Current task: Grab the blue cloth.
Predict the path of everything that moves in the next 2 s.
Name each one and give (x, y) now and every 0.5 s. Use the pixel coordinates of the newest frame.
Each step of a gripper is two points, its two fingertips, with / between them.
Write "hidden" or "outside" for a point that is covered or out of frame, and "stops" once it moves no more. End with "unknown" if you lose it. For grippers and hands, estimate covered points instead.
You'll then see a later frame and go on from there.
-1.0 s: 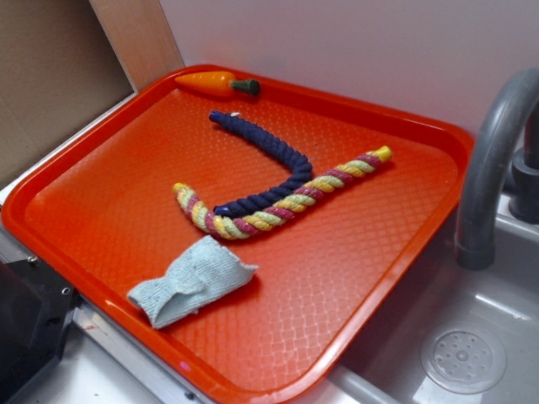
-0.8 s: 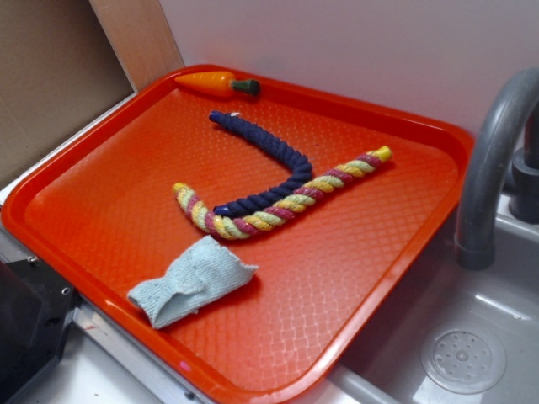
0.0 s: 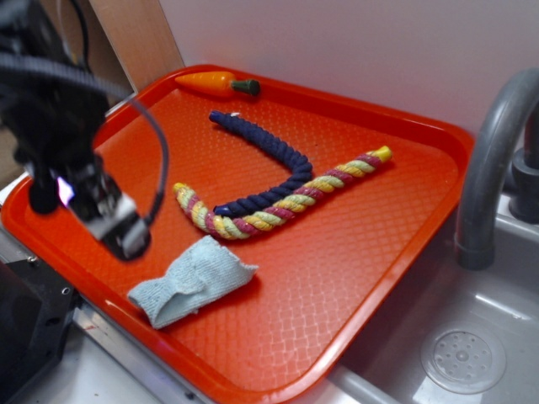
light blue cloth: (193, 282) (193, 282) (197, 263) (157, 137) (116, 10)
black robot gripper: (133, 253)/(77, 207) (177, 324)/(134, 277) (187, 304)/(165, 284) outside outside

